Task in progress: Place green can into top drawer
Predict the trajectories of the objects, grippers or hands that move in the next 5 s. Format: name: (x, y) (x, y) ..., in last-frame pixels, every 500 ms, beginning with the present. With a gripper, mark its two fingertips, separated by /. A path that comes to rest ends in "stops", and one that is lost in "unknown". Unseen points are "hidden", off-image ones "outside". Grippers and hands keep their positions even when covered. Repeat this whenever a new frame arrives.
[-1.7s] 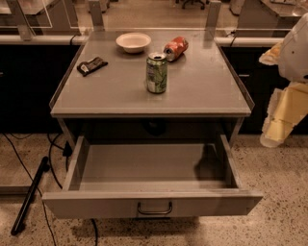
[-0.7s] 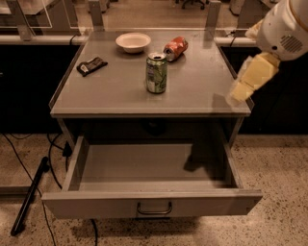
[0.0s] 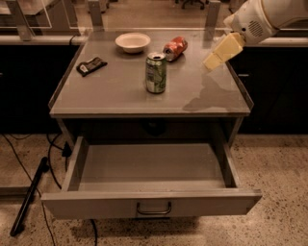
green can: (157, 73) (157, 73) (157, 73) (157, 73) (157, 73) (157, 73) (157, 73) (157, 73) (154, 74) (156, 72) (163, 66)
robot gripper: (205, 70)/(225, 22) (202, 76)/(223, 30) (191, 83)/(214, 41) (176, 90)/(201, 54) (165, 92)/(190, 57) (156, 90)/(181, 55) (148, 88)/(173, 54) (141, 87)/(165, 55) (142, 82)/(152, 64) (145, 77)/(154, 61) (152, 70)/(161, 55)

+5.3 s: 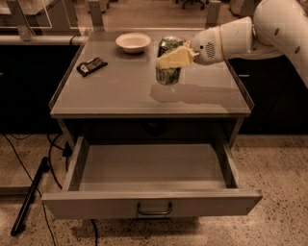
green can: (169, 61) (169, 61) (173, 64) (179, 68) (184, 89) (186, 99) (186, 110) (183, 131) (180, 151) (173, 161) (166, 171)
robot gripper: (158, 63)/(167, 50) (157, 64)/(166, 50) (160, 67)/(169, 51) (165, 72)/(174, 54) (168, 97)/(179, 75) (171, 107)/(181, 85) (171, 120)/(180, 97) (170, 141)/(177, 117) (169, 163)/(175, 138) (163, 172)/(168, 148) (156, 182)/(161, 158)

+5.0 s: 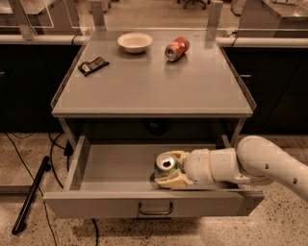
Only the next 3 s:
green can: (166, 171) (160, 170) (155, 169) (154, 168) stops
robot gripper: (156, 182)/(161, 158) (152, 180)/(156, 157) (147, 179)/(151, 157) (145, 179)/(150, 156) stops

